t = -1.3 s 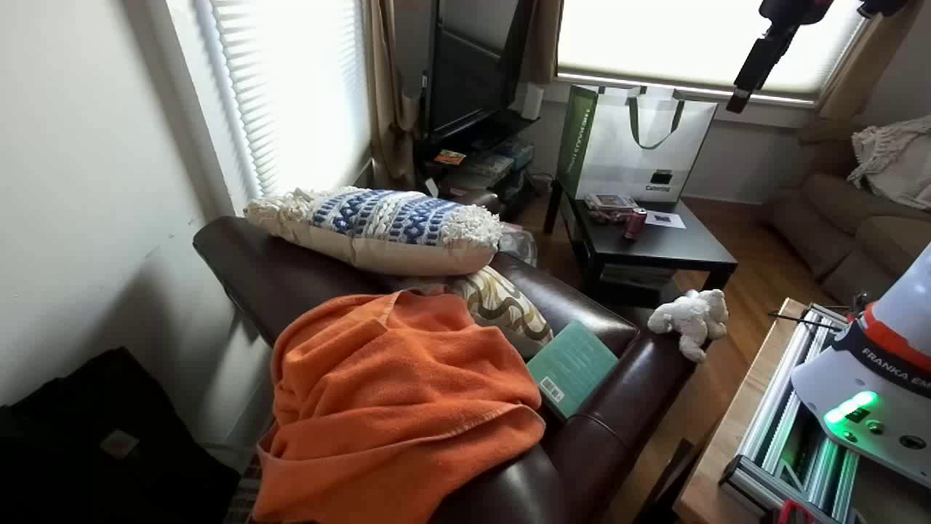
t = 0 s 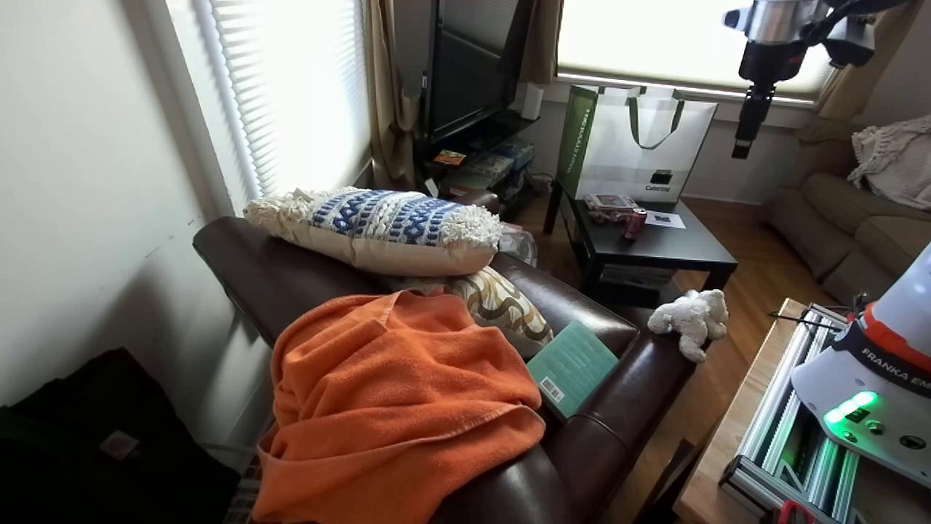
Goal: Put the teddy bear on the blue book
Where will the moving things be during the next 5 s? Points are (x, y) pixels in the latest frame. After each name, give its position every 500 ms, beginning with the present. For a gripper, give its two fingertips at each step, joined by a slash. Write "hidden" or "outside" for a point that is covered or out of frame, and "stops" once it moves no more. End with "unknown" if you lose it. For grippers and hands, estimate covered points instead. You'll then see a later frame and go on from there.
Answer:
white teddy bear: (691, 320) (691, 320) (691, 320) (691, 320) (691, 320) (691, 320) (690, 321) (688, 323) (687, 323) (676, 317) (650, 306)
gripper: (747, 133)/(738, 156) (751, 157)/(752, 182) (740, 171)/(755, 193) (731, 205)/(764, 220) (738, 226)/(774, 239) (735, 244)/(772, 254) (707, 277)/(743, 290) (690, 304)/(720, 322) (692, 314)/(704, 323) (692, 313)/(694, 315) (655, 276)/(658, 278)

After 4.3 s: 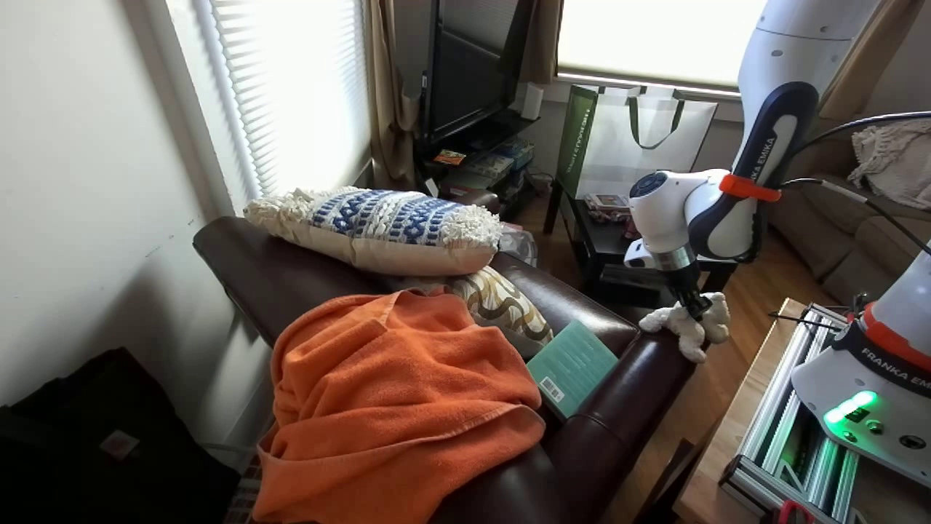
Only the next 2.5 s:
white teddy bear: (688, 322) (662, 311) (637, 301) (610, 295) (581, 340) (559, 345)
gripper: (694, 317)/(697, 320) (680, 294)/(682, 296) (648, 276)/(651, 278) (620, 280)/(622, 281) (589, 331)/(590, 332) (566, 331)/(569, 333)

